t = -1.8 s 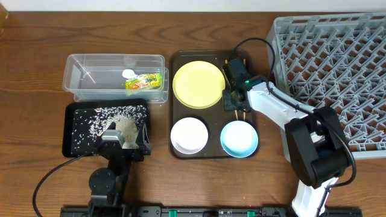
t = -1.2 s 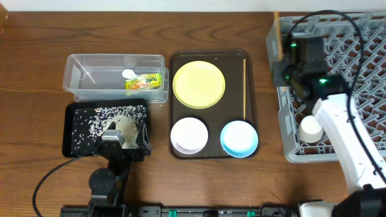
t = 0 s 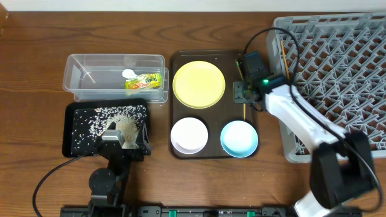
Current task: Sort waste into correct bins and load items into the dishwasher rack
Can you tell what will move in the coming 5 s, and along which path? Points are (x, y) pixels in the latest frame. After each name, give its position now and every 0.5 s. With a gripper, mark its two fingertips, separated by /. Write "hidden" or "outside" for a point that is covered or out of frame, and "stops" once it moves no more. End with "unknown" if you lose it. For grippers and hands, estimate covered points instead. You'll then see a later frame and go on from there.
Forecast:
wooden chopstick: (244, 90) (243, 86) (266, 64) (285, 66) (288, 72) (288, 72) (288, 72) (288, 72) (288, 72) (288, 72) hidden
light blue bowl: (239, 139) (239, 139) (239, 139) (239, 139) (239, 139) (239, 139) (239, 139) (240, 137) (278, 95) (321, 58) (327, 64)
robot's right gripper: (241, 92)/(251, 92) (244, 98)/(244, 98) (268, 72)/(268, 72) (294, 68)/(298, 67) (256, 85)/(270, 82) (252, 134)/(264, 134) (253, 139)/(258, 139) (256, 143)/(257, 143) (292, 82)/(292, 82) (350, 67)/(350, 67) (336, 65)/(336, 65)

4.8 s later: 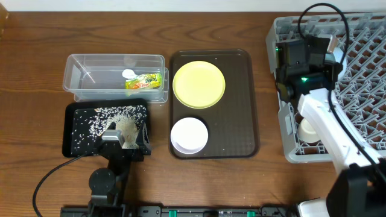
light blue bowl: (329, 64) (322, 65) (316, 67) (320, 67) (304, 77) (298, 82) stops
pale pink bowl: (189, 136) (189, 136) (189, 136) (189, 136) (189, 136) (189, 136) (191, 136) (192, 136) (252, 112) (311, 89) (371, 65)
robot's right gripper: (341, 67)/(341, 67) (332, 66)/(332, 66) (327, 68)/(327, 68) (333, 65)/(333, 65) (296, 72)/(306, 67) (226, 100)/(239, 95) (204, 135)/(208, 135) (209, 130)/(213, 129) (210, 136)/(216, 135) (248, 108)/(248, 108) (378, 75)/(378, 75)

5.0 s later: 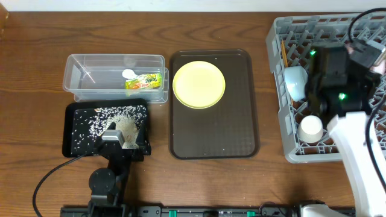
pale pink bowl: (371, 65) (353, 76) (326, 75) (315, 81) (314, 82) hidden hidden (314, 82) (314, 82) hidden hidden
yellow plate: (199, 84) (199, 84) (199, 84) (199, 84) (208, 82) (254, 70) (300, 57) (355, 58) (359, 65) (345, 68) (346, 68)
robot's right gripper: (378, 75)/(378, 75) (364, 78)/(364, 78) (326, 73)/(338, 72) (271, 77)/(288, 75) (213, 97)/(227, 100) (223, 100)/(223, 100) (288, 72)/(288, 72) outside (385, 70)/(385, 70) (342, 61)/(354, 58) (280, 69)/(303, 59)

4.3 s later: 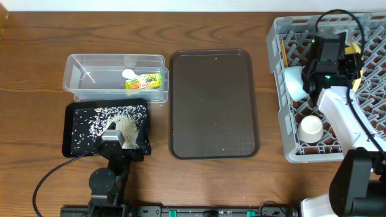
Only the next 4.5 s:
robot's right gripper: (362, 63)/(362, 63) (305, 64)/(326, 56) (226, 90)/(258, 76) (202, 117)/(228, 106) (258, 133)/(290, 110) (261, 140)/(292, 123) (254, 139)/(283, 122) stops

